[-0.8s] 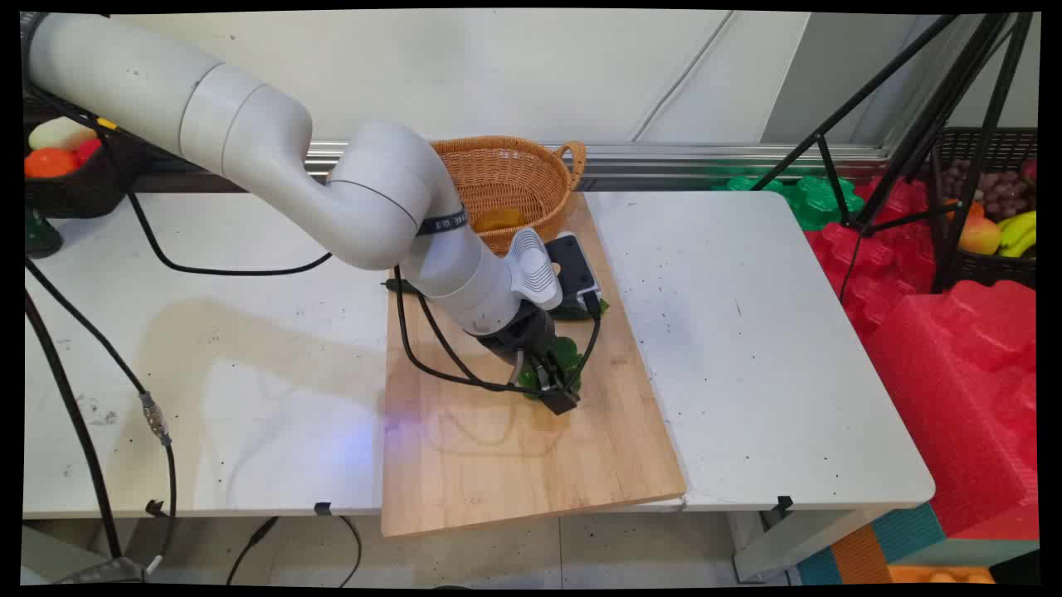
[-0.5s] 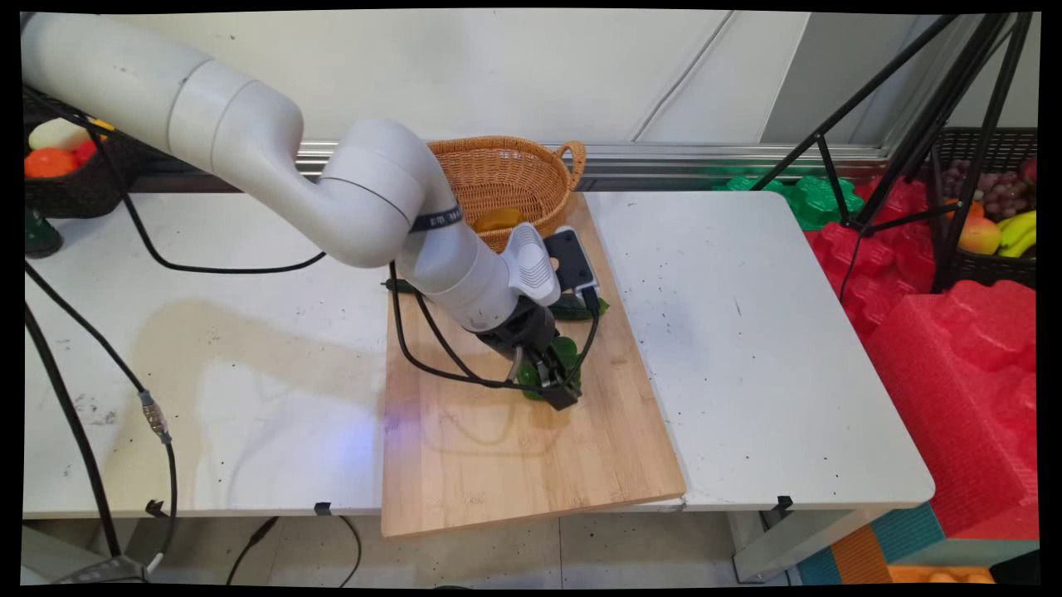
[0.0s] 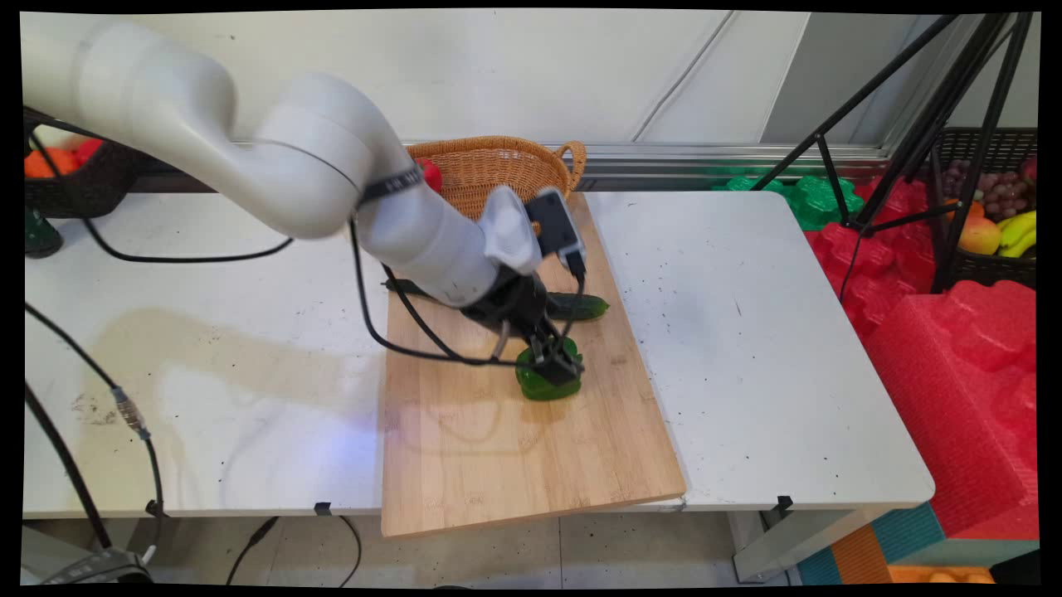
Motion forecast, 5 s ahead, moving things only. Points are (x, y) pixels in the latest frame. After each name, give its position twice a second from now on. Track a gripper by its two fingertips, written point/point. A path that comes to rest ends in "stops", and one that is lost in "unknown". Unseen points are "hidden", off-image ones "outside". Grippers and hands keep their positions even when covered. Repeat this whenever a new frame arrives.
yellow-brown potato: hidden (499, 224) (499, 224) (499, 224) (499, 224) (499, 224) (499, 224) (499, 224) (499, 221) (499, 217) (498, 189)
black robot gripper: (566, 380)/(554, 328) (528, 323)/(521, 268) (512, 282)/(505, 232) (500, 246)/(493, 202) (488, 209)/(481, 173) (495, 208)/(486, 175) (503, 214)/(492, 184) (504, 225)/(494, 195) (504, 230)/(495, 205) (506, 227)/(498, 207) (507, 197)/(498, 179)

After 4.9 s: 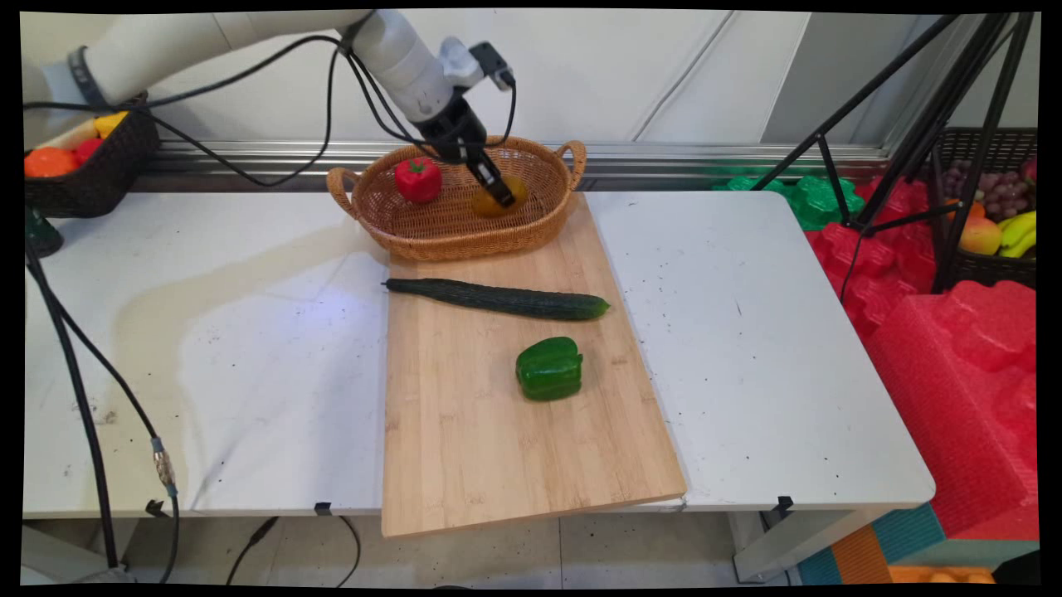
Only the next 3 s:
yellow-brown potato: (499, 196) (490, 146) (466, 168) (444, 235) (443, 284) (453, 316) (463, 349)
black robot gripper: (508, 204)/(499, 186) (500, 153)/(492, 136) (475, 176)/(469, 158) (450, 247)/(446, 225) (447, 297)/(444, 274) (456, 331)/(453, 306) (465, 364)/(462, 339)

